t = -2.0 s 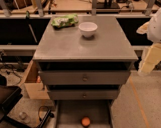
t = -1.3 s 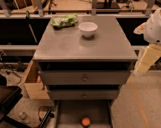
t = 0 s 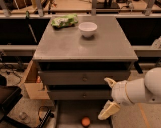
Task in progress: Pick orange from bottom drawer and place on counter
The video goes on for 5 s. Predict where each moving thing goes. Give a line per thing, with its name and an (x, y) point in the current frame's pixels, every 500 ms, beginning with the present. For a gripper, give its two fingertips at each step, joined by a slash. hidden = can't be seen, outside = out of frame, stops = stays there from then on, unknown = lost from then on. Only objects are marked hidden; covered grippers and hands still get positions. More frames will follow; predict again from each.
robot gripper with yellow padded fingers: (105, 79)/(100, 118) (102, 80)/(94, 116) (101, 81)/(92, 115) (100, 86)/(90, 119) (99, 97)/(88, 127) (98, 103)/(86, 127) (94, 105)/(84, 127) (94, 105)/(84, 127) (92, 107)/(82, 127) (89, 106)/(80, 127) (88, 105)/(79, 127)

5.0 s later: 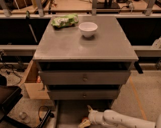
robot gripper with yellow padded fingers: (88, 105)/(79, 127) (88, 104)/(81, 126) (89, 103)/(82, 125) (89, 104)/(83, 126) (88, 104)/(83, 126) (88, 105)/(83, 127) (86, 106)/(82, 127) (86, 108)/(82, 127) (83, 112)/(81, 127) (82, 113)/(80, 126) (81, 114)/(79, 126)

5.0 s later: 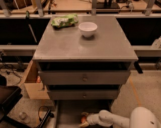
orange: (85, 120) (85, 120) (85, 120) (85, 120) (85, 118) (86, 115) (87, 113) (87, 106) (88, 100) (89, 95) (88, 79)
robot gripper with yellow padded fingers: (81, 114)/(79, 126) (81, 114)/(79, 126) (81, 114)/(78, 126) (81, 114)/(78, 126) (81, 113)/(79, 123) (82, 110)/(80, 121) (81, 107)/(80, 120) (81, 100)/(80, 112) (82, 94)/(81, 106) (82, 88)/(81, 100) (81, 72)/(79, 85)

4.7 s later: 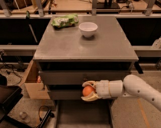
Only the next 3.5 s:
orange: (89, 92) (87, 72) (81, 52) (75, 37) (69, 29) (73, 33) (76, 37) (78, 39)
robot gripper with yellow padded fingers: (83, 85)/(81, 98) (80, 65)/(78, 78) (73, 45)/(72, 58) (66, 29)/(65, 42) (62, 23)/(61, 34) (65, 26)/(65, 38) (69, 30)/(68, 41) (72, 32)/(70, 43)

